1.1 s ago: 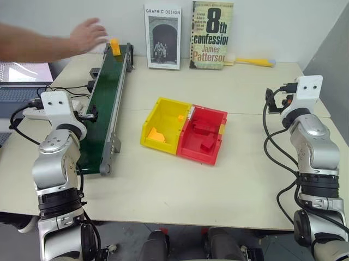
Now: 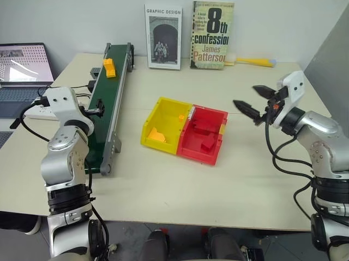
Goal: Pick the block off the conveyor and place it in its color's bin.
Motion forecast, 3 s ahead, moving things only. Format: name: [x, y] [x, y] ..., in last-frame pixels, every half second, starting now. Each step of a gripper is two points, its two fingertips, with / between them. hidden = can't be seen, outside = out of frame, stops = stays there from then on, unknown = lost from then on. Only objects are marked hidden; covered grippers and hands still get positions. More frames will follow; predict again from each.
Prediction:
yellow-orange toy block: [110, 68] [106, 80] [102, 93] [98, 108] [95, 111] [158, 98] [171, 123]
left gripper: [75, 100]/[100, 99] [81, 100]/[106, 99] [87, 103]/[110, 102] [88, 107]/[106, 104] [91, 108]/[101, 105] [157, 91]/[168, 95] [166, 98]/[183, 109]
right gripper: [233, 101]/[252, 86] [207, 120]/[217, 97] [204, 125]/[214, 99] [206, 123]/[217, 98] [207, 122]/[219, 98] [215, 125]/[229, 100] [216, 128]/[232, 103]

